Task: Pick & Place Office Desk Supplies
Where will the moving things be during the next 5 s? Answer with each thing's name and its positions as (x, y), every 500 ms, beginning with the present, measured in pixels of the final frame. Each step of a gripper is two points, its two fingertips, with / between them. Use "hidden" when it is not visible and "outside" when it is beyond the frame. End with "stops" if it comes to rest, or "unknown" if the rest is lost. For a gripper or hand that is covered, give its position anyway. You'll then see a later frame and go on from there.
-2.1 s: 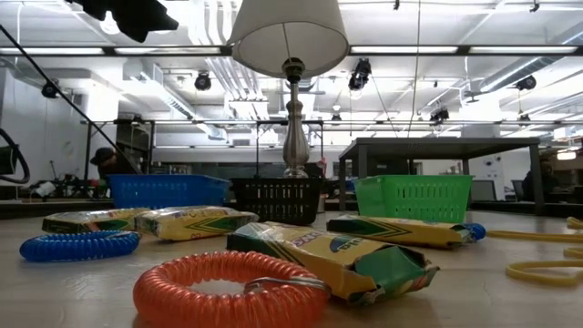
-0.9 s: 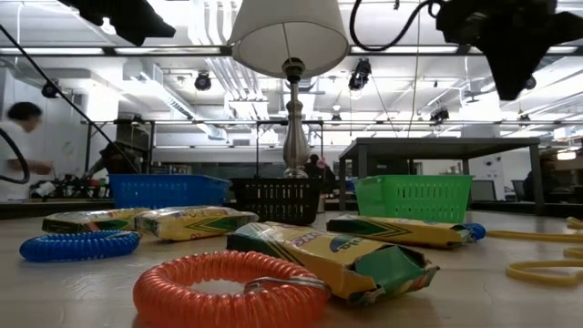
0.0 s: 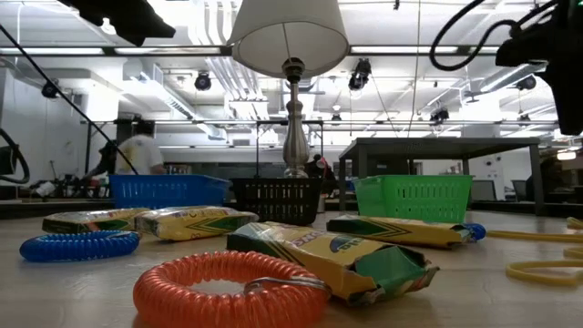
yellow rubber band: (578, 223) (578, 223) (578, 223) (578, 223) (578, 223) (577, 223) (576, 222) (570, 214) (547, 170) (479, 107) (381, 31)
robot's right gripper: (577, 134)/(581, 134) (571, 155)/(575, 155) (562, 162)/outside outside outside outside outside outside (561, 176)/(561, 176) (468, 90)/(468, 90) (380, 33)/(380, 33)

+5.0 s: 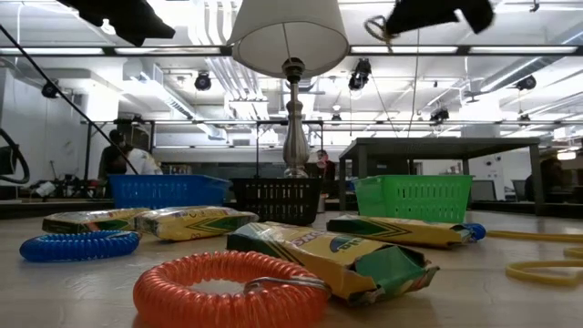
yellow rubber band: (381, 31) (344, 22) (325, 25) (277, 40) (224, 80) (200, 128) (185, 157) (185, 169) (186, 172) hidden hidden
robot's right gripper: (380, 33)/(380, 33) (329, 11)/(329, 11) (318, 8)/(318, 8) (267, 29)/(267, 29) (214, 70)/(214, 70) (196, 118)/(196, 118) (189, 147)/(189, 147) (195, 162)/(196, 162) (196, 162)/(196, 162) (192, 160)/(197, 162) (193, 149)/(201, 152)

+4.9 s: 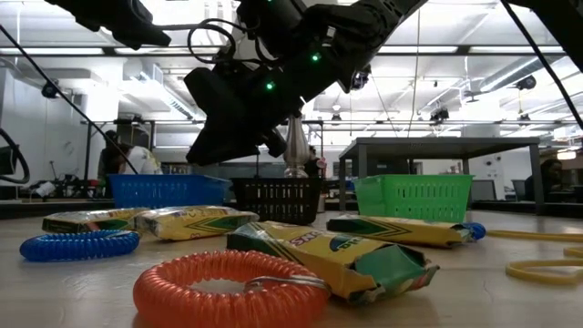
yellow rubber band: (550, 239) (550, 239) (550, 239) (550, 239) (550, 239) (550, 239) (550, 239) (550, 237) (510, 193) (469, 149) (429, 106)
robot's right gripper: (189, 158)/(199, 161) (266, 96)/(272, 101) (429, 76)/(437, 80) (535, 98)/(553, 101) outside outside outside outside outside (509, 142)/(509, 143) (416, 82)/(416, 82)

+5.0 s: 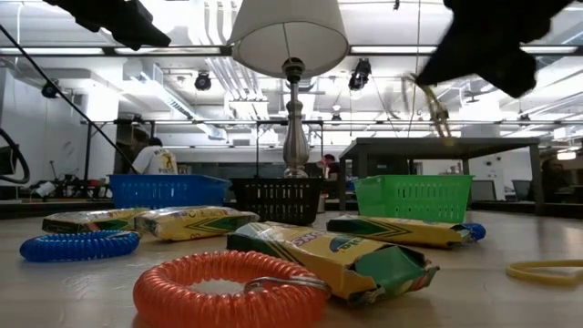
yellow rubber band: (429, 106) (377, 90) (326, 75) (274, 60) (247, 77) (214, 105) (181, 141) hidden hidden hidden hidden
robot's right gripper: (416, 82)/(416, 82) (364, 33)/(364, 33) (305, 27)/(305, 27) (279, 51)/(279, 51) (254, 69)/(254, 69) (219, 82)/(219, 82) (184, 119)/(184, 119) (190, 156)/(190, 156) (196, 176)/(196, 176) stops

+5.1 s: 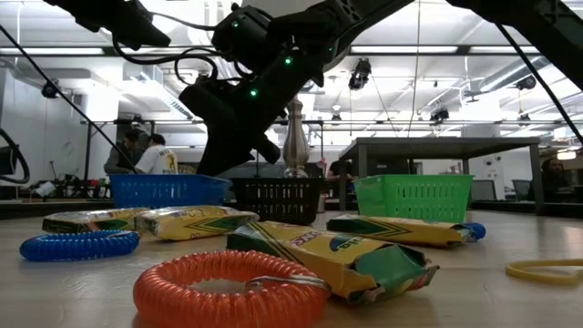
robot's right gripper: (200, 177)/(200, 177) (196, 176)/(203, 178) (194, 175)/(205, 179) (198, 143)/(207, 147) (203, 135)/(211, 139) (235, 102)/(240, 107) (309, 98)/(310, 104) (379, 66)/(373, 79) (387, 68)/(383, 83) (410, 49)/(407, 69) (426, 13)/(431, 46)

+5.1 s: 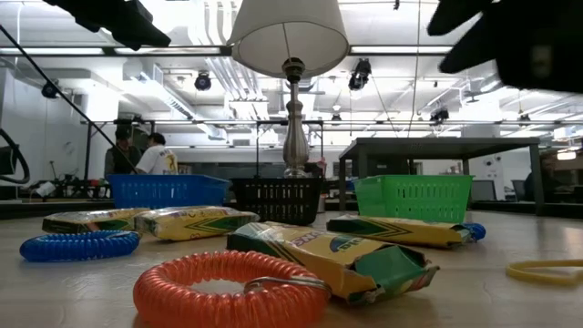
yellow rubber band: (556, 272) (556, 272) (556, 272) (556, 272) (556, 272) (554, 272) (551, 265) (535, 215) (493, 142) (440, 111) (387, 80)
robot's right gripper: (442, 31)/(452, 62) (580, 61)/outside outside outside outside outside outside outside (460, 69)/(460, 69) outside (359, 25)/(359, 25)

